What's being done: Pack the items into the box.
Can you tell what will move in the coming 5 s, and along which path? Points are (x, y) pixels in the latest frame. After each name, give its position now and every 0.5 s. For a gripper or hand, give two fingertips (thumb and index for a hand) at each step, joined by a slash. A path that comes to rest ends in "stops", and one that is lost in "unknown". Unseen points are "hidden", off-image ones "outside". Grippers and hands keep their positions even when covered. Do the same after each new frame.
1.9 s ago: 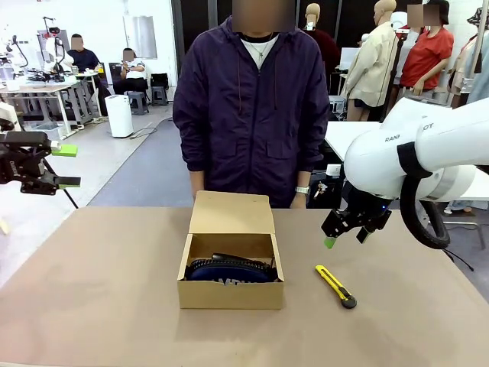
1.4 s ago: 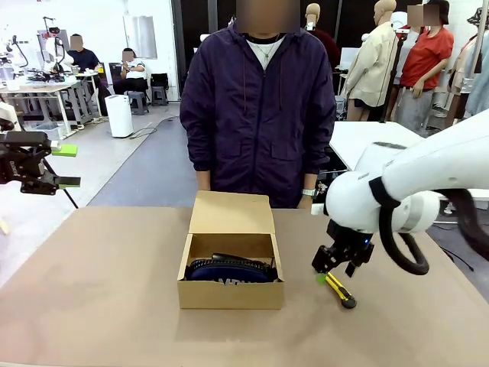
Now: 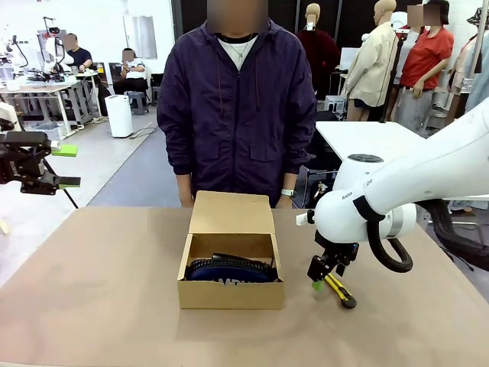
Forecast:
yellow utility knife: (336, 287) (336, 287) (336, 287) (338, 286) (340, 283) (349, 257) (361, 236) (328, 216) (294, 224) (261, 231) (234, 238)
robot's right gripper: (340, 275)/(317, 288) (344, 275)/(322, 289) (345, 278)/(325, 289) (339, 280)/(331, 284) (338, 280)/(332, 284) (348, 253)/(340, 256) (359, 230)/(351, 233) (330, 213)/(324, 217) (246, 216)/(244, 221) (220, 235)/(219, 241) (229, 236)/(228, 241)

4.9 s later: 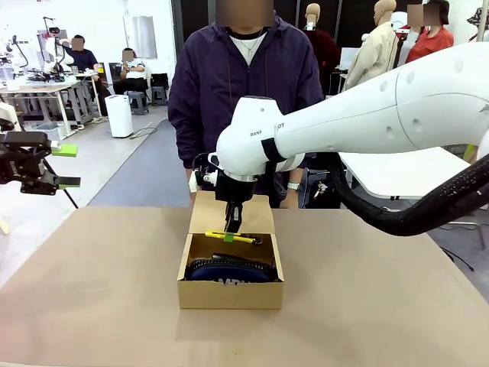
hand on the left: (201, 210)/(197, 219) (201, 210)/(197, 219) (201, 210)/(197, 219) (201, 210)/(197, 219) (200, 210)/(196, 219) (199, 210)/(195, 219) (206, 196)/(200, 206) (206, 99)/(210, 105) (204, 76)/(196, 64) (213, 179)/(200, 188) (213, 201)/(201, 215)
hand on the right: (279, 213)/(283, 222) (279, 213)/(283, 222) (279, 213)/(283, 222) (279, 213)/(283, 222) (279, 213)/(283, 223) (279, 213)/(283, 223) (273, 198)/(276, 206) (275, 98)/(272, 104) (267, 70)/(278, 65) (244, 176)/(259, 188) (239, 197)/(253, 213)
robot's left gripper: (77, 153)/(80, 180) (77, 153)/(80, 180) (77, 153)/(80, 180) (77, 152)/(80, 180) (76, 152)/(80, 180) (77, 152)/(80, 180) (77, 152)/(80, 180) (77, 152)/(79, 180) (77, 152)/(79, 180) (77, 152)/(79, 180) (84, 160)/(86, 187)
robot's right gripper: (228, 235)/(228, 241) (231, 236)/(231, 247) (234, 224)/(232, 242) (268, 189)/(262, 197) (347, 185)/(334, 171) (394, 175)/(388, 151) (388, 178)/(380, 155) (390, 178)/(382, 155) (390, 178)/(382, 155) (390, 178)/(382, 155) (383, 184)/(374, 162)

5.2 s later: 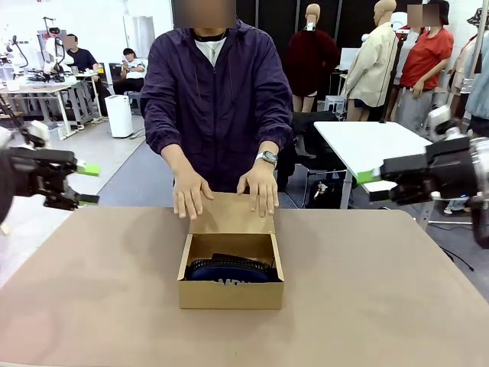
cardboard box with hinged lid: (231, 252) (231, 252) (231, 252) (231, 252) (231, 252) (231, 252) (231, 251) (231, 250) (231, 248) (231, 237) (231, 238)
hand on the left: (212, 199)/(201, 213) (189, 187)/(186, 197) (192, 207)/(187, 216) (196, 209)/(192, 218) stops
hand on the right: (239, 193)/(253, 210) (284, 188)/(287, 199) (287, 209)/(290, 218) (278, 209)/(282, 219) stops
robot's left gripper: (103, 175)/(101, 201) (127, 196)/(119, 217) (130, 196)/(122, 217) (152, 192)/(149, 209) (175, 205)/(176, 220) (188, 197)/(191, 212) (195, 197)/(199, 214) (199, 200)/(202, 212) (200, 198)/(203, 211) (200, 194)/(203, 202) (198, 199)/(201, 203)
robot's right gripper: (365, 202)/(354, 183) (336, 227)/(322, 212) (334, 226)/(321, 211) (303, 232)/(291, 218) (283, 226)/(276, 211) (270, 222)/(268, 206) (267, 222)/(265, 206) (263, 220)/(261, 210) (263, 218)/(261, 209) (266, 207)/(265, 201) (268, 208)/(266, 205)

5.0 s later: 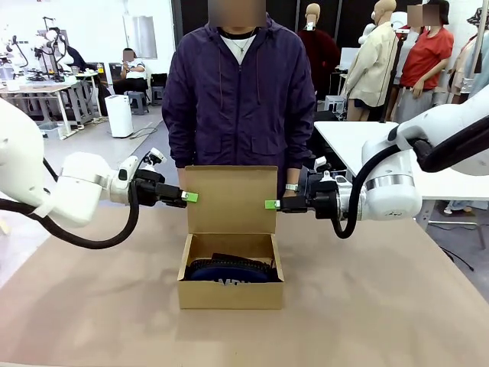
cardboard box with hinged lid: (231, 238) (231, 238) (231, 240) (231, 247) (231, 256) (231, 265) (231, 269) stops
robot's left gripper: (198, 199)/(201, 203) (199, 197)/(202, 202) (208, 202)/(212, 197) (202, 204)/(206, 193) (202, 218)/(209, 204) (201, 239)/(210, 221) (190, 241)/(202, 220) (134, 215)/(150, 198) (173, 196)/(177, 180) (197, 237)/(207, 221) (190, 263)/(207, 247)
robot's right gripper: (268, 208)/(266, 205) (267, 209)/(265, 206) (260, 201)/(259, 206) (265, 204)/(263, 216) (260, 212)/(258, 226) (261, 228)/(259, 244) (270, 221)/(268, 247) (318, 210)/(319, 233) (293, 191)/(287, 206) (259, 224)/(255, 242) (258, 240)/(257, 261)

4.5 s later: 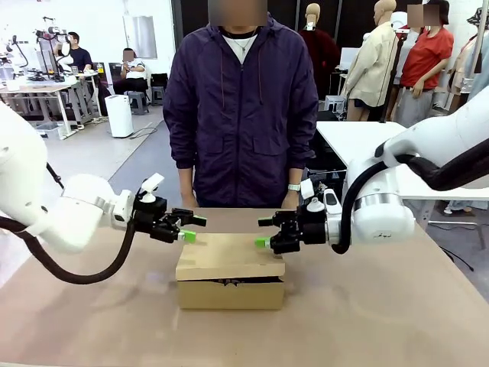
hand on the left: (199, 209)/(194, 219) (198, 210)/(193, 219) (197, 210)/(193, 219) (197, 210)/(193, 219) (200, 209)/(195, 217) (199, 210)/(194, 220) (194, 226)/(186, 240) (189, 251)/(176, 258) (189, 256)/(168, 269) (189, 267)/(185, 279) (188, 271)/(187, 281)
hand on the right: (281, 213)/(285, 222) (281, 213)/(284, 223) (280, 213)/(284, 223) (280, 213)/(283, 223) (273, 209)/(278, 219) (276, 214)/(281, 223) (285, 230)/(291, 242) (279, 249)/(289, 257) (276, 259)/(286, 275) (266, 269)/(265, 280) (266, 275)/(268, 281)
robot's left gripper: (197, 237)/(207, 221) (190, 263)/(207, 247) (191, 270)/(208, 253) (190, 257)/(205, 240) (164, 201)/(183, 190) (109, 169)/(125, 181) (41, 178)/(58, 196) (56, 179)/(73, 197) stops
robot's right gripper: (259, 224)/(255, 242) (258, 240)/(257, 261) (260, 238)/(260, 260) (261, 226)/(261, 247) (293, 203)/(292, 207) (340, 220)/(348, 208) (421, 238)/(429, 218) stops

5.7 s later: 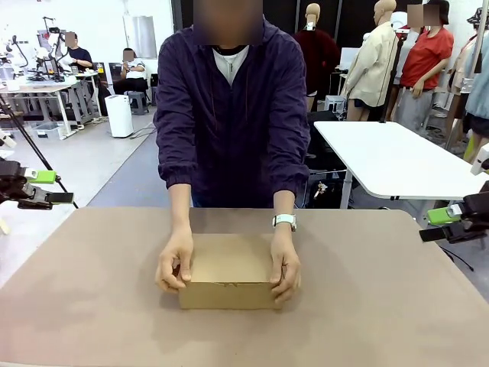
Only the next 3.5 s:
hand on the left: (186, 279)/(183, 287) (189, 267)/(182, 286) (195, 259)/(184, 278) (205, 226)/(198, 241) (203, 194)/(203, 203) (181, 211)/(177, 221) (178, 213)/(173, 222) (188, 213)/(183, 222)
hand on the right: (274, 281)/(274, 291) (280, 275)/(282, 296) (278, 274)/(284, 292) (277, 247)/(287, 262) (276, 211)/(287, 223) (267, 217)/(272, 226) (259, 220)/(263, 229) (266, 220)/(270, 229)

